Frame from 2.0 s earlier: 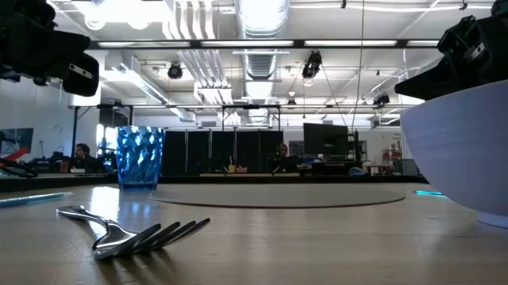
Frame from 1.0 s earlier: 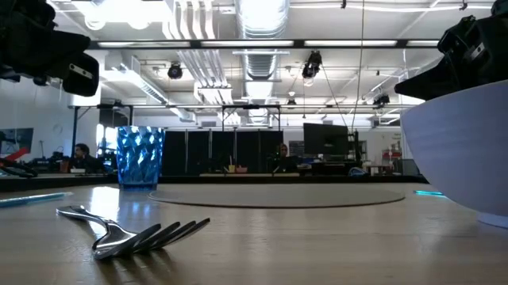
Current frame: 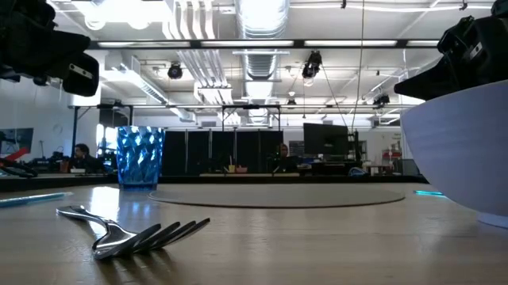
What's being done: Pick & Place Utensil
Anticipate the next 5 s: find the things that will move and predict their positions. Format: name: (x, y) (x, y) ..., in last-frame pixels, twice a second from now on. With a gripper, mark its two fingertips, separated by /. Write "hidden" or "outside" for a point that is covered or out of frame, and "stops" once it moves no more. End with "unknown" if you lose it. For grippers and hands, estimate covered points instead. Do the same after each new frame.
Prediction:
robot's left gripper: (84, 46)/(84, 46) (84, 46)/(84, 46) (84, 46)/(84, 46) (85, 46)/(85, 46) (89, 47)/(89, 47) (91, 48)/(91, 48) (96, 50)/(96, 50) (96, 50)/(96, 50) (96, 50)/(96, 50) (96, 52)/(96, 52) (99, 55)/(99, 55)
robot's right gripper: (395, 90)/(395, 90) (394, 90)/(394, 91) (393, 60)/(389, 71) (398, 10)/(392, 30) (387, 3)/(385, 22) (394, 10)/(388, 34) (418, 22)/(401, 45) (438, 75)/(413, 90) (451, 109)/(423, 120) (454, 139)/(430, 144) (451, 149)/(448, 149)

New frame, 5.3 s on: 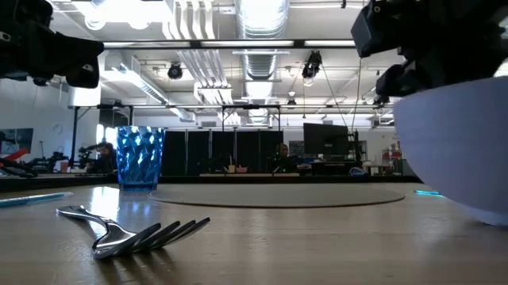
lavender bowl: (465, 145) (395, 36) (290, 30) (284, 64) (283, 101) (281, 137) (273, 155) (268, 160) (273, 162) (278, 163) (279, 163)
robot's right gripper: (442, 136)/(442, 136) (367, 65)/(367, 66) (301, 46)/(301, 46) (315, 76)/(315, 76) (315, 107)/(315, 108) (311, 143)/(311, 143) (293, 148)/(293, 148) (293, 161)/(293, 161) (294, 155)/(294, 155) (300, 156)/(300, 157) (300, 156)/(300, 157)

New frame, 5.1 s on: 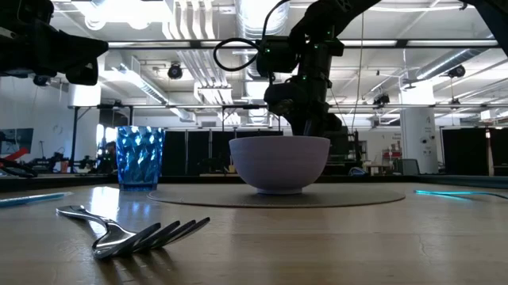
robot's left gripper: (104, 52)/(104, 52) (104, 52)/(104, 52) (104, 52)/(104, 52) (104, 52)/(104, 52) (120, 64)/(113, 58) (123, 39)/(116, 28) (132, 36)/(126, 29) (125, 42)/(119, 36) (131, 74)/(125, 69) (138, 105)/(132, 103) (140, 119)/(134, 120)
robot's right gripper: (300, 156)/(300, 157) (300, 156)/(300, 156) (296, 154)/(303, 157) (293, 114)/(300, 121) (301, 49)/(302, 59) (334, 31)/(331, 37) (350, 34)/(348, 40) (333, 8)/(331, 15) (331, 11)/(330, 17) stops

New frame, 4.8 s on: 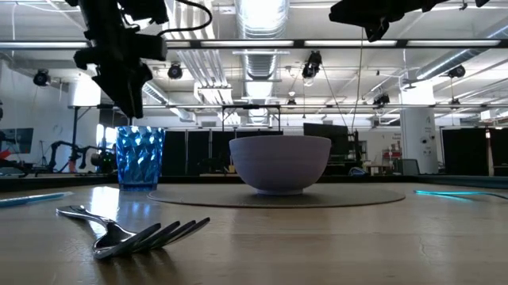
blue faceted cup: (140, 158) (140, 158) (140, 158) (153, 143) (201, 95) (214, 98) (203, 130) (203, 145) (203, 154) stops
robot's left gripper: (140, 115)/(133, 115) (140, 127)/(134, 128) (137, 137)/(135, 138) (146, 126)/(145, 126) (194, 78)/(194, 78) (208, 79)/(207, 79) (195, 110)/(195, 110) (197, 121)/(197, 121) (197, 132)/(197, 132) (195, 137)/(195, 137) (195, 137)/(194, 137)

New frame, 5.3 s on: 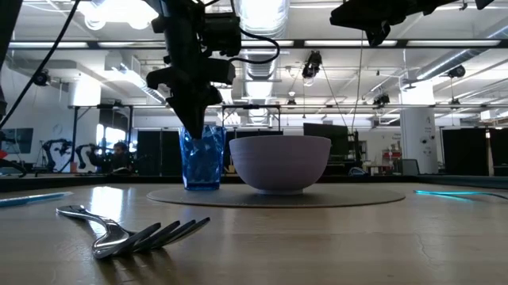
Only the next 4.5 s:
robot's left gripper: (197, 136)/(194, 136) (196, 131)/(188, 129) (202, 102)/(196, 98) (196, 70)/(188, 64) (189, 48)/(179, 37) (174, 66)/(160, 56) (165, 87)/(152, 78) (171, 92)/(158, 84) stops
robot's right gripper: (332, 17)/(331, 21) (332, 17)/(331, 22) (332, 18)/(331, 22) (354, 19)/(353, 28) (405, 42)/(407, 52) (434, 74)/(437, 81) (448, 125)/(451, 128) (475, 155)/(479, 156) (481, 177)/(490, 176) (489, 203)/(494, 199)

